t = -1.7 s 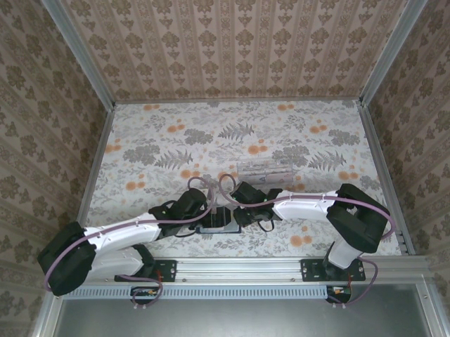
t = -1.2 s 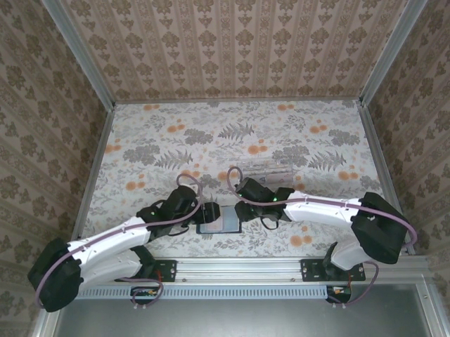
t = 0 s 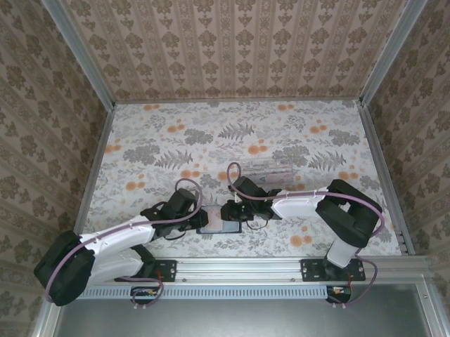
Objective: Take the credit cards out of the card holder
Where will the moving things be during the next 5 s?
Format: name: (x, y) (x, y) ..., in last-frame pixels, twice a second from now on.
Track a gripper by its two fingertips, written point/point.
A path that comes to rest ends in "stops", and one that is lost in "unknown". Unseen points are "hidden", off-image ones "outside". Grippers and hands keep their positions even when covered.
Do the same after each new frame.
pink patterned card: (214, 219) (217, 218) (220, 218) (224, 217) (229, 218) (231, 218) (232, 218) (237, 216) (241, 214) (258, 194) (266, 185)
robot's left gripper: (203, 219)/(206, 219) (203, 219)/(206, 219) (203, 219)/(205, 219) (202, 220)/(203, 219) (198, 219)/(200, 218) (211, 214)/(212, 214) (217, 217)/(217, 217) (217, 217)/(217, 217) (215, 218)/(215, 218) (206, 212)/(216, 212) (192, 207)/(213, 205)
robot's right gripper: (222, 216)/(226, 216) (220, 217)/(224, 218) (223, 216)/(224, 217) (232, 214)/(232, 214) (238, 215)/(238, 215) (238, 217)/(239, 217) (234, 216)/(237, 217) (234, 216)/(235, 217) (246, 212)/(246, 212) (263, 192)/(264, 192) (272, 178)/(273, 177)

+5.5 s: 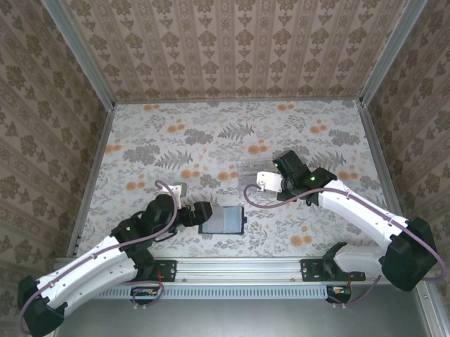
robot's left gripper: (190, 207)/(210, 205) (190, 208)/(210, 206) (189, 207)/(209, 205) (188, 208)/(208, 206) (188, 208)/(208, 206) (188, 209)/(208, 207) (187, 209)/(207, 206) (187, 210)/(206, 207) (186, 211)/(205, 208) (196, 215)/(210, 212) (201, 215)/(213, 212)
robot's right gripper: (279, 184)/(279, 184) (281, 180)/(281, 179) (279, 177)/(279, 177) (278, 180)/(278, 173) (277, 180)/(277, 170) (280, 191)/(280, 179) (276, 179)/(277, 169) (275, 176)/(276, 166) (273, 165)/(277, 156) (251, 191)/(256, 186) (241, 213)/(245, 211)

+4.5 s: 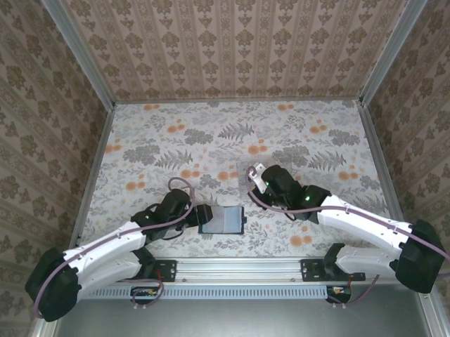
robot's left gripper: (196, 215)/(210, 212) (201, 215)/(213, 212) (204, 215)/(215, 213) (204, 218)/(214, 216) (207, 218)/(216, 216) (212, 217)/(224, 215) (224, 217)/(234, 217) (208, 209)/(214, 208) (203, 216)/(205, 216) stops
robot's right gripper: (251, 190)/(256, 185) (241, 212)/(245, 210) (239, 218)/(242, 216) (239, 218)/(242, 216) (239, 218)/(242, 217) (238, 218)/(241, 216) (241, 212)/(244, 211) (235, 211)/(238, 210) (222, 215)/(225, 214) (219, 216)/(222, 216) (220, 216)/(220, 216)

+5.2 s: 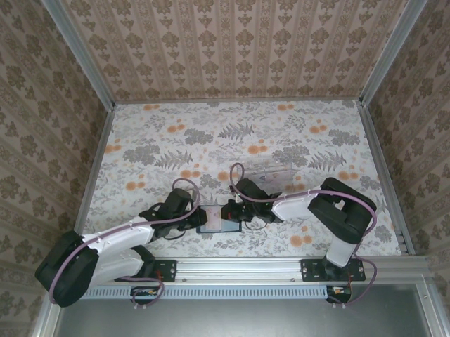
pink patterned card: (214, 218) (229, 217) (242, 205) (251, 191) hidden hidden hidden hidden hidden hidden hidden
robot's left gripper: (204, 218)/(206, 217) (203, 218)/(204, 218) (202, 219)/(204, 218) (191, 214)/(211, 210) (186, 207)/(205, 203) (185, 208)/(204, 204) (185, 207)/(203, 204) (185, 209)/(203, 205) stops
robot's right gripper: (221, 216)/(222, 216) (236, 213)/(236, 213) (248, 205)/(249, 205) (256, 188)/(256, 188) (266, 179)/(266, 178) (275, 179)/(275, 178) (278, 177)/(278, 177) (278, 177)/(278, 176) (277, 178)/(277, 177) (277, 178)/(277, 177) (276, 178)/(275, 174)

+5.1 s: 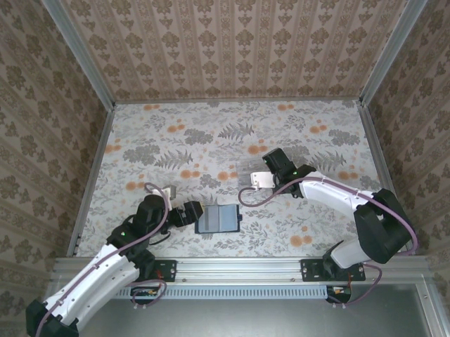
robot's left gripper: (183, 211)/(201, 206) (183, 212)/(200, 207) (183, 213)/(200, 207) (182, 213)/(200, 208) (182, 216)/(200, 211) (185, 217)/(200, 211) (194, 217)/(205, 214) (197, 217)/(207, 213) (197, 219)/(206, 216) (203, 217)/(212, 214) (211, 217)/(221, 214)
robot's right gripper: (276, 179)/(275, 173) (274, 174)/(274, 168) (273, 173)/(272, 166) (275, 169)/(276, 160) (259, 175)/(264, 169) (243, 202)/(248, 199) (237, 217)/(241, 215) stops

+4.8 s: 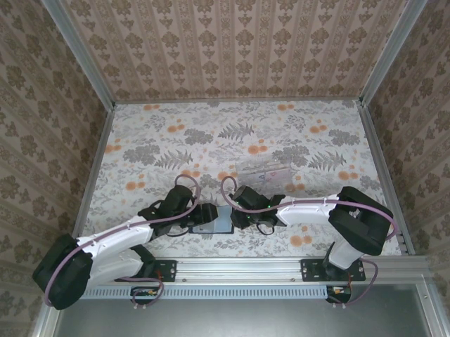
robot's left gripper: (206, 216)/(217, 213) (220, 216)/(230, 215) (207, 208)/(216, 206) (195, 218)/(202, 215) (194, 222)/(200, 220) stops
robot's right gripper: (234, 219)/(239, 217) (243, 210)/(248, 208) (240, 210)/(245, 208) (222, 211)/(226, 211) (214, 217)/(218, 218) (211, 218)/(215, 219) (212, 219)/(216, 220) (214, 220)/(216, 220) (214, 219)/(217, 220) (216, 219)/(217, 220) (220, 219)/(220, 220)

